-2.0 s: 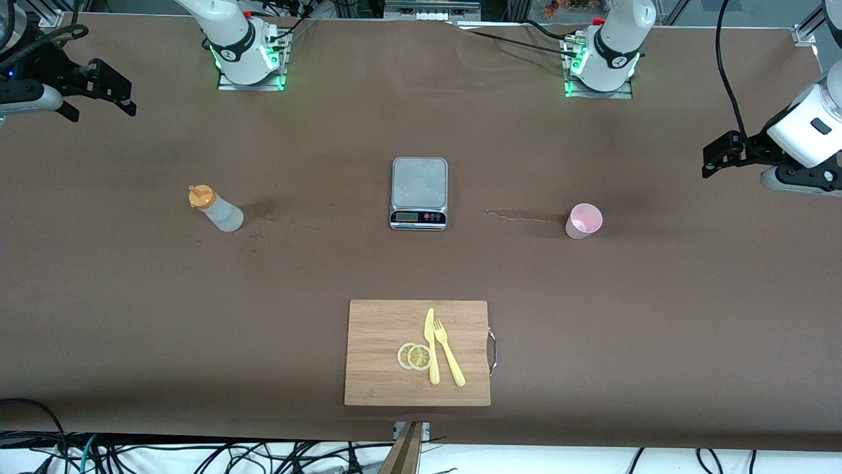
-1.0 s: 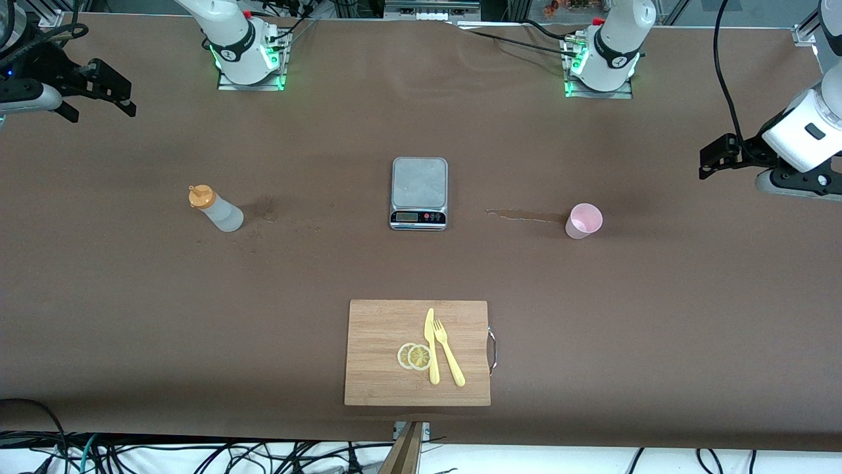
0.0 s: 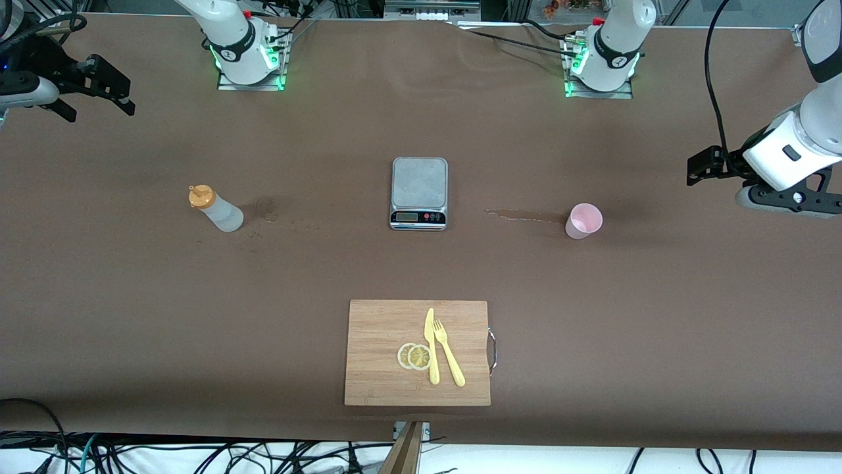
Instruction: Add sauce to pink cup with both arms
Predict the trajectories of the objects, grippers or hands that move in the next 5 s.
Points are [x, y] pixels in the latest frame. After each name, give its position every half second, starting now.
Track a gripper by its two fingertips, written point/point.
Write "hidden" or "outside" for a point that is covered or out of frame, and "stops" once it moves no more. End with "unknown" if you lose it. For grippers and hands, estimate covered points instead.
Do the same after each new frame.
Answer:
pink cup: [584, 221] [584, 221] [584, 221] [578, 220] [570, 219] [563, 217] hidden hidden [421, 183] stops
robot's left gripper: [690, 181]/[741, 188] [667, 190]/[715, 198] [616, 220]/[655, 228] [585, 218]/[618, 225] [590, 221]/[600, 224] [574, 220]/[575, 221] [487, 191]/[488, 192] [433, 182]/[434, 182] [425, 184]/[449, 184] [489, 170]/[533, 166] [614, 193]/[663, 193]
robot's right gripper: [76, 118]/[130, 112] [77, 118]/[132, 112] [82, 120]/[136, 113] [90, 131]/[143, 123] [96, 136]/[148, 128] [103, 143]/[154, 135] [108, 144]/[159, 135] [122, 143]/[171, 133] [122, 144]/[171, 133] [126, 147]/[168, 120] [106, 161]/[131, 120]

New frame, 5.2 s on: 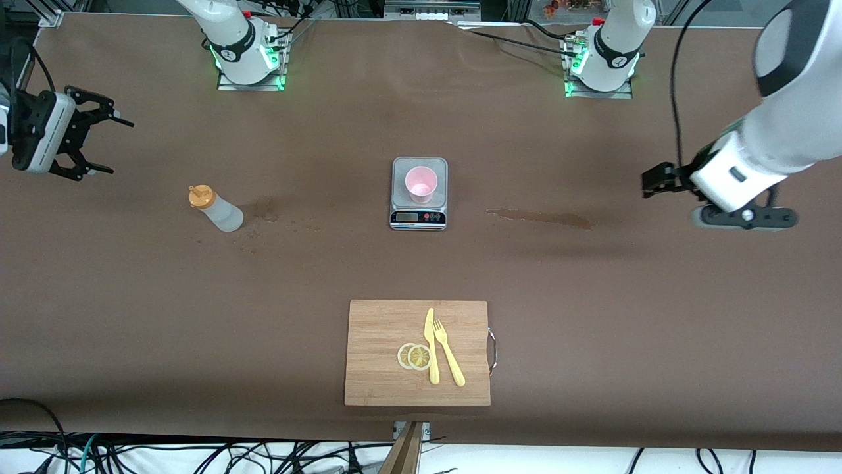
sauce bottle with orange cap: [218, 209] [218, 209] [218, 209] [218, 209] [218, 209] [218, 211] [211, 216] [207, 219] [236, 208] [274, 192] [304, 181]
robot's left gripper: [646, 193]/[697, 195] [688, 187]/[740, 189] [685, 183]/[737, 185] stops
robot's right gripper: [112, 169]/[130, 127] [143, 201]/[147, 160] [178, 215]/[177, 179] [196, 220]/[195, 186] [208, 224]/[208, 191] [222, 224]/[221, 197] [218, 226]/[217, 211] [209, 228]/[209, 213] [235, 220]/[236, 204] [264, 206]/[266, 190] [297, 190]/[300, 174]

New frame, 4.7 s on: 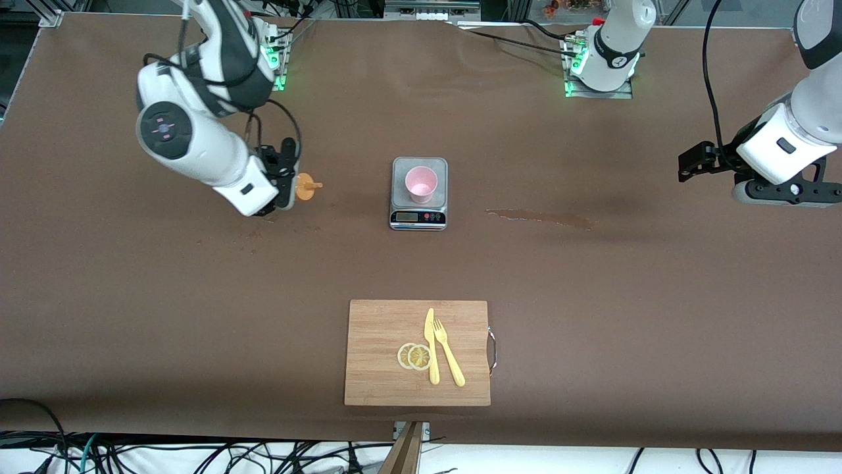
sauce bottle with orange cap: [289, 186] [315, 177] [334, 174] [350, 171] [362, 170] [355, 170] [352, 171] [355, 174] stops
robot's right gripper: [278, 200]/[280, 184] [302, 187]/[306, 172] [327, 180]/[330, 168] [348, 177]/[350, 165] [355, 175]/[357, 162] [341, 171]/[344, 158] [343, 179]/[345, 166] [347, 185]/[349, 172] [350, 181]/[353, 168] stops

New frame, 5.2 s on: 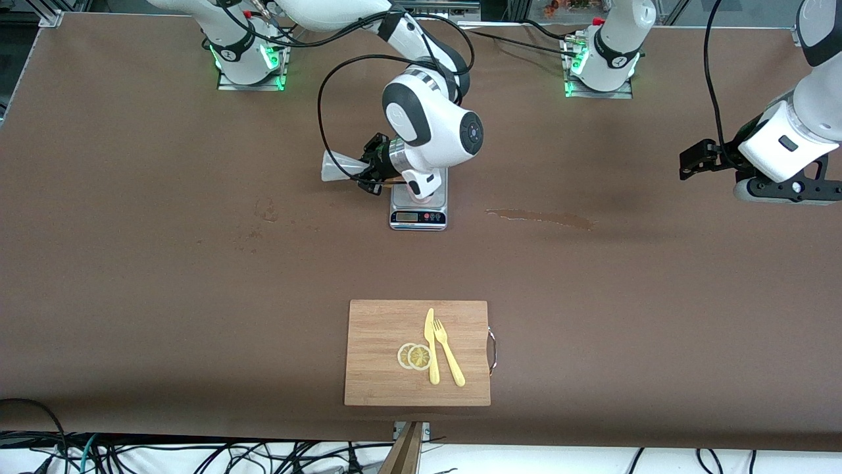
sauce bottle with orange cap: [362, 172] [360, 170] [358, 167] [307, 179] [238, 187] [188, 189] [193, 192] [215, 206] [227, 211] stops
robot's right gripper: [353, 179]/[355, 166] [356, 178]/[358, 165] [356, 174]/[360, 161] [297, 182]/[302, 167] [232, 191]/[234, 175] [192, 197]/[191, 182] [199, 198]/[197, 185] [222, 210]/[220, 198] [233, 215]/[232, 204] [230, 223]/[227, 199] [197, 222]/[191, 190]

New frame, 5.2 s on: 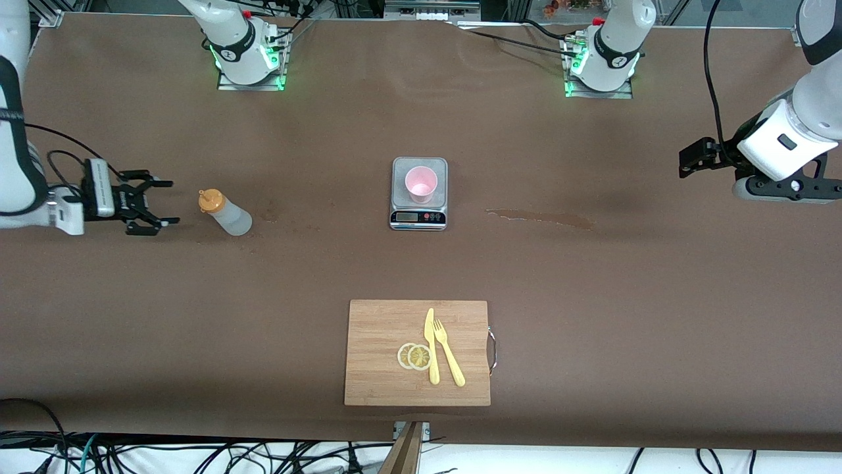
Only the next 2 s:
robot's right gripper: [178, 218]/[172, 185] [125, 199]/[126, 157] [96, 173]/[118, 132] [88, 153]/[129, 129] [85, 137]/[135, 127]

